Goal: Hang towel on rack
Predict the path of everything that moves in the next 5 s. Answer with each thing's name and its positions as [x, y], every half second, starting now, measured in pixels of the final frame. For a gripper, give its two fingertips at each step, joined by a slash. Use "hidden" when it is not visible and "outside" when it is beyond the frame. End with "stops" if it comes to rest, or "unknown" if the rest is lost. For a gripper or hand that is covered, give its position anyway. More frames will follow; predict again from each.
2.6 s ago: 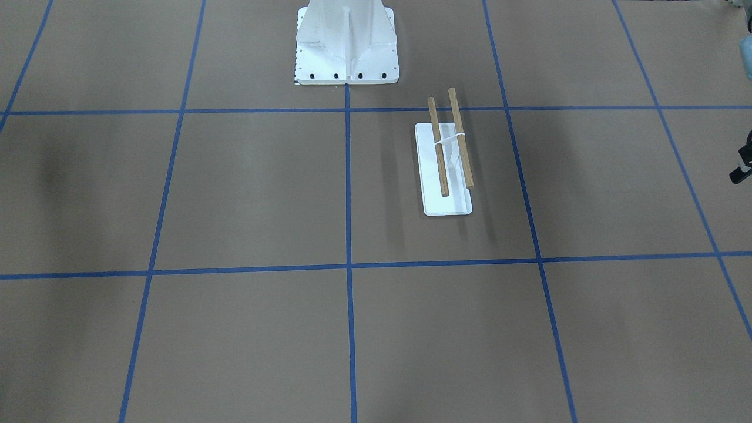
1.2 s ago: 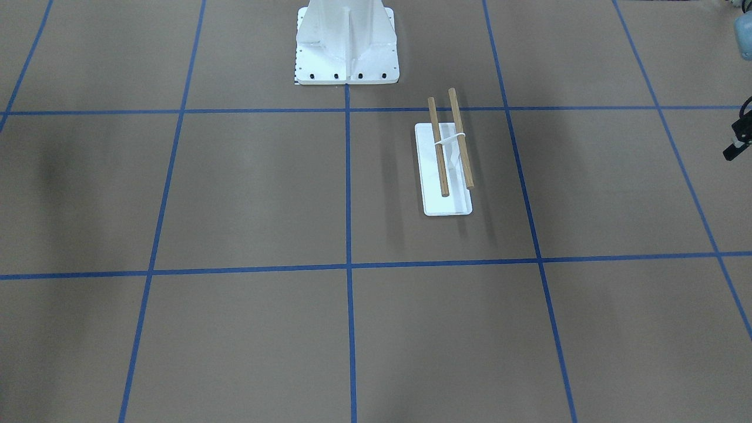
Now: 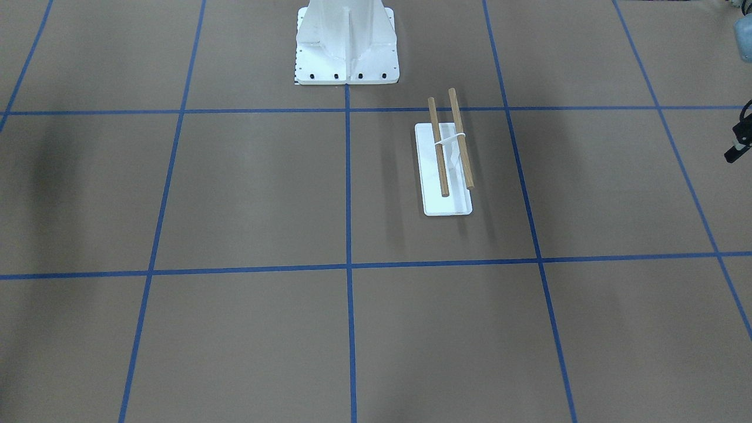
robot's left gripper: outside/[729, 161] outside/[729, 164] outside/[730, 165] outside/[730, 166] outside/[731, 166] outside/[731, 167] outside/[732, 168] outside/[732, 169] outside/[732, 168] outside/[731, 169] outside/[715, 175]

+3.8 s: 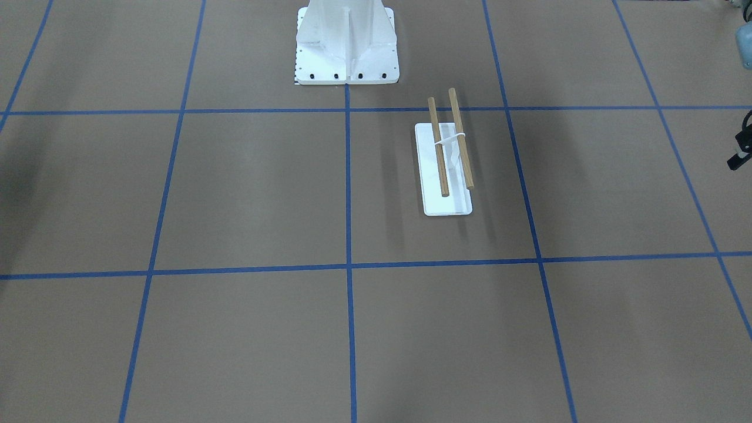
blue and grey towel: hidden hidden hidden hidden hidden [196, 219] [270, 197] [285, 192] [302, 177] [315, 161] [310, 150]
robot's left gripper: outside/[732, 168] outside/[731, 168] outside/[724, 172] [708, 200]/[666, 185] [600, 198]/[564, 184] [476, 159]/[443, 153] [398, 141]/[375, 146] [382, 143]/[374, 152] [378, 142]/[379, 156] [374, 136]/[379, 153] [372, 137]/[378, 154]
robot's right gripper: outside outside outside outside [61, 229]/[60, 228] [162, 196]/[162, 196] [229, 166]/[228, 165] [248, 160]/[247, 159] [266, 142]/[265, 141] [283, 126]/[283, 126] [280, 114]/[279, 114]

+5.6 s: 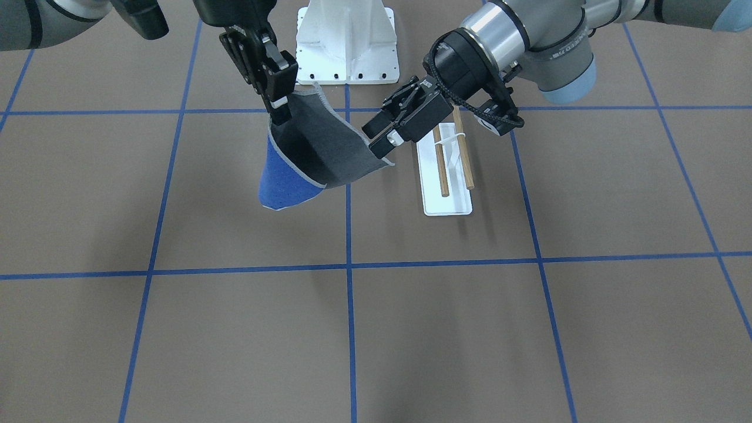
blue and grey towel: [313, 150] [319, 151] [320, 151] [329, 150] [343, 148] [358, 146] [390, 146] [428, 146] [444, 146] [449, 154] [451, 159]
robot's left gripper: [369, 132]/[375, 150] [365, 128]/[371, 144] [358, 132]/[361, 143] [359, 138]/[359, 138] [362, 140]/[362, 140] [365, 130]/[365, 130] [397, 112]/[397, 111] [444, 107]/[444, 106] [487, 113]/[487, 113] [515, 127]/[515, 126] [531, 133]/[531, 118]
robot's right gripper: [283, 122]/[283, 121] [288, 122]/[287, 122] [291, 124]/[290, 124] [290, 125]/[290, 125] [293, 131]/[277, 121] [281, 133]/[242, 110] [273, 139]/[235, 115] [266, 145]/[228, 121] [245, 151]/[207, 128] [238, 150]/[199, 128] [234, 150]/[196, 128]

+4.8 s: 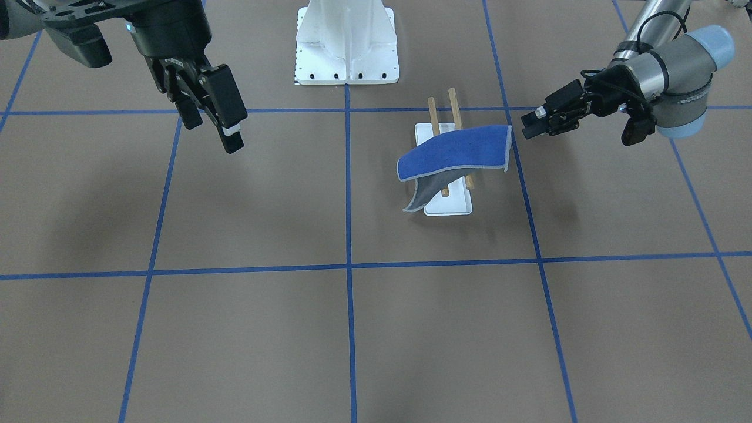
robot's left gripper: [523, 131]/[523, 123] [542, 135]/[542, 114] [598, 165]/[600, 143] [695, 214]/[675, 198] outside/[715, 222] outside outside outside/[750, 177] outside/[706, 175] [732, 180]/[684, 172] [732, 181]/[683, 173]
robot's right gripper: [236, 150]/[197, 128] [227, 154]/[189, 131] [168, 166]/[124, 145] [97, 179]/[46, 157] [32, 175]/outside [12, 173]/outside outside outside outside outside outside

